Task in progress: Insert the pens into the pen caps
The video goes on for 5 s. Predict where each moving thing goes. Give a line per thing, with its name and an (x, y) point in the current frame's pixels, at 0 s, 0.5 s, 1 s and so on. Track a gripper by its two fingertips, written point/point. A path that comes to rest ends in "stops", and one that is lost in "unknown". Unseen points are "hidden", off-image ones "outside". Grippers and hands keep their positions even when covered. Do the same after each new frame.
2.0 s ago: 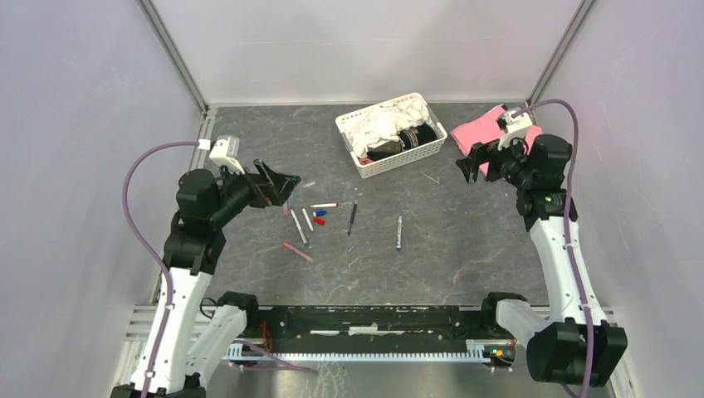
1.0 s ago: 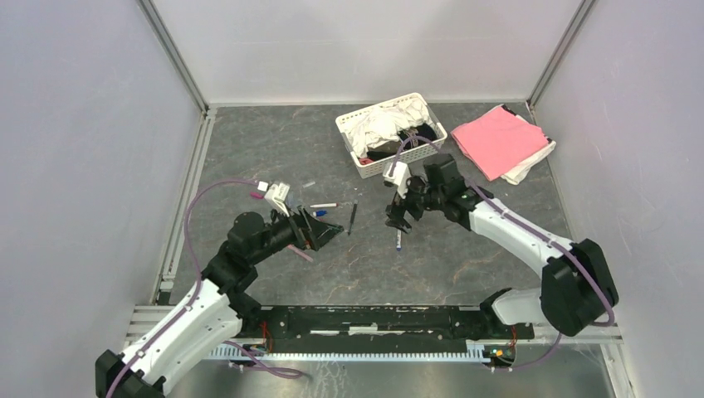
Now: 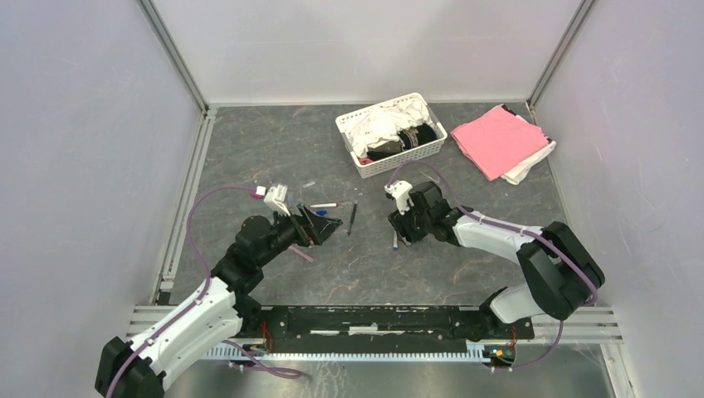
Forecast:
robot's left gripper: (322, 219)/(340, 219) (324, 220)/(341, 220) (326, 220)/(343, 220) (327, 222)/(344, 221) (328, 222)/(345, 221) (337, 224)/(352, 223) (337, 205)/(357, 206) (363, 216)/(376, 217) (385, 213)/(394, 214) (395, 213)/(395, 213) (400, 211)/(400, 211)
robot's right gripper: (399, 237)/(411, 226) (392, 230)/(404, 219) (389, 230)/(405, 220) (391, 235)/(404, 228) (399, 227)/(402, 226) (408, 227)/(410, 226) (407, 224)/(408, 223) (397, 222)/(398, 221) (394, 223)/(394, 222) (393, 225)/(394, 221) (390, 231)/(391, 229)

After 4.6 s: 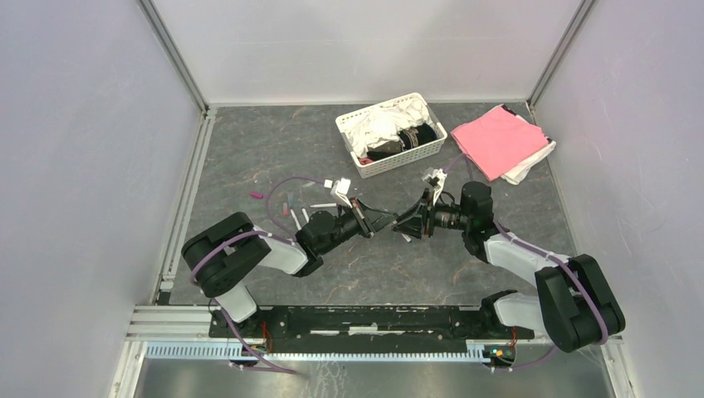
robot's left gripper: (397, 213)/(397, 213) (400, 211)/(400, 211) (376, 196)/(391, 200) (315, 187)/(342, 188) (289, 179)/(305, 178) (288, 186)/(296, 185) (285, 191)/(291, 190) (286, 197)/(293, 197) (290, 197)/(293, 197) (305, 197)/(308, 197) (313, 201)/(315, 200)
robot's right gripper: (392, 227)/(395, 221) (391, 230)/(391, 229) (394, 225)/(394, 223) (401, 221)/(401, 219) (402, 225)/(402, 223) (402, 226)/(402, 224) (402, 227)/(402, 225) (401, 228)/(402, 226) (401, 228)/(401, 226) (397, 231)/(397, 230) (389, 240)/(390, 239)

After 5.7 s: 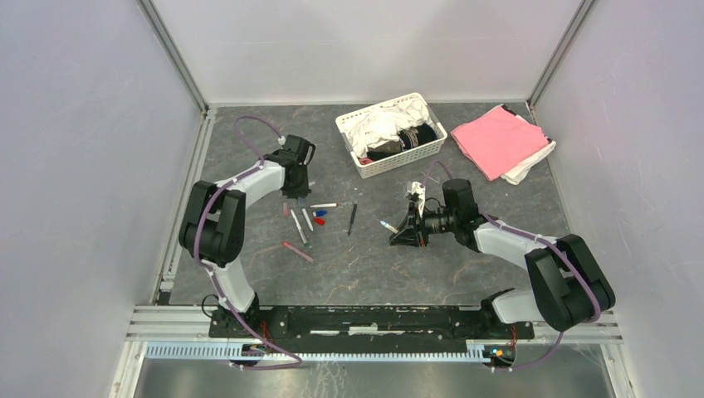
translucent light blue pen cap: (300, 201) (300, 202) (301, 202) (301, 202) hidden hidden hidden (364, 197) (374, 197) stops
robot's left gripper: (299, 197)/(301, 196) (290, 199)/(302, 199) (295, 199)/(302, 200) (296, 199)/(299, 199) (296, 200)/(298, 200) (298, 201)/(301, 200) (335, 196)/(336, 195) (358, 184)/(358, 184) (373, 190)/(374, 190) (373, 187)/(374, 187) (372, 183)/(373, 183)

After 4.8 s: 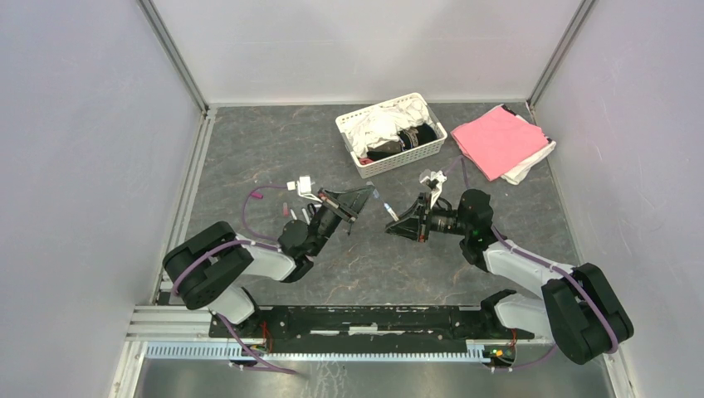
translucent light blue pen cap: (375, 194) (377, 194) (379, 194) (378, 194) (378, 194) (381, 195) (387, 197) (394, 199) (397, 200) stops
robot's left gripper: (372, 185)/(373, 185) (373, 183)/(373, 183) (375, 186)/(376, 186) (374, 184)/(375, 184) (374, 184)/(374, 185) (376, 187)/(376, 187) (385, 193)/(386, 193) (392, 195)/(393, 195) (398, 195)/(401, 196) (392, 203)/(399, 209) (391, 176)/(407, 186)
robot's right gripper: (385, 228)/(385, 227) (385, 229)/(385, 228) (385, 229)/(385, 228) (385, 230)/(385, 229) (385, 230)/(385, 229) (386, 229)/(386, 227) (386, 227)/(387, 226) (391, 226)/(391, 225) (395, 221)/(395, 220) stops

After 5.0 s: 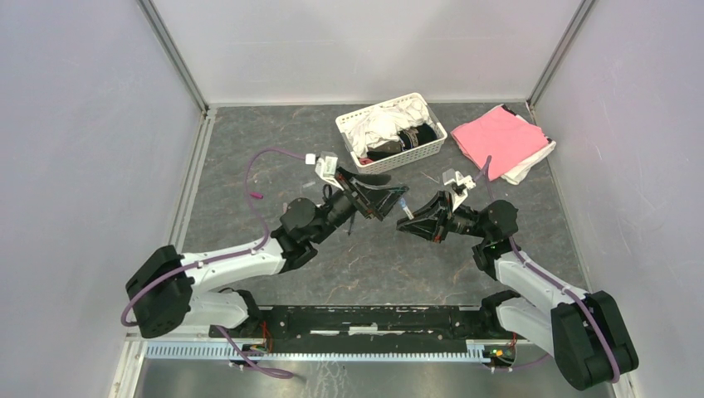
white pen with blue tip: (408, 213) (409, 214) (409, 214) (406, 214) (404, 212) (400, 204) (410, 195) (451, 172) (458, 181) (462, 190) (463, 194)
translucent light blue pen cap: (401, 201) (402, 202) (402, 204) (400, 204) (398, 202) (392, 192) (401, 182) (446, 160) (455, 169) (460, 178) (459, 183)
robot's left gripper: (392, 176)/(407, 186) (402, 187)/(410, 191) (409, 190)/(409, 190) (405, 192)/(406, 192) (403, 189)/(404, 189) (400, 203)/(411, 206) (374, 197)/(396, 207) (352, 216)/(374, 229) (344, 219)/(366, 230) (344, 211)/(367, 222) (326, 173)/(351, 178)
robot's right gripper: (397, 223)/(397, 221) (397, 223)/(397, 221) (397, 224)/(397, 222) (395, 225)/(395, 224) (392, 223)/(392, 221) (392, 218)/(392, 216) (400, 207)/(401, 205) (449, 185)/(451, 184) (460, 194)/(464, 192) (459, 189)/(474, 183) (448, 179)/(462, 162)

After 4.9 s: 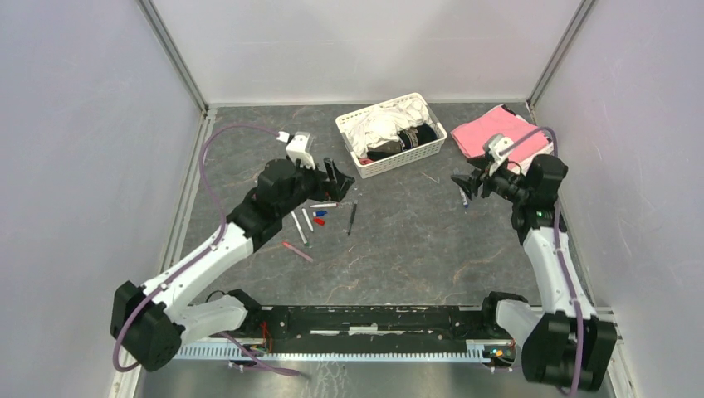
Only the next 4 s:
robot's left gripper: (329, 175)/(353, 179) (315, 195)/(337, 201) (320, 197)/(330, 198) (297, 199)/(298, 199) (279, 233)/(296, 215) (281, 250)/(292, 240) (284, 259)/(294, 251) (291, 254)/(295, 252) (292, 253)/(293, 252)
robot's right gripper: (452, 176)/(466, 160) (432, 212)/(435, 189) (425, 215)/(429, 193) (423, 215)/(428, 193) (423, 214)/(428, 193) (422, 215)/(427, 193) (422, 215)/(427, 193) (422, 216)/(427, 193) (414, 224)/(417, 201)

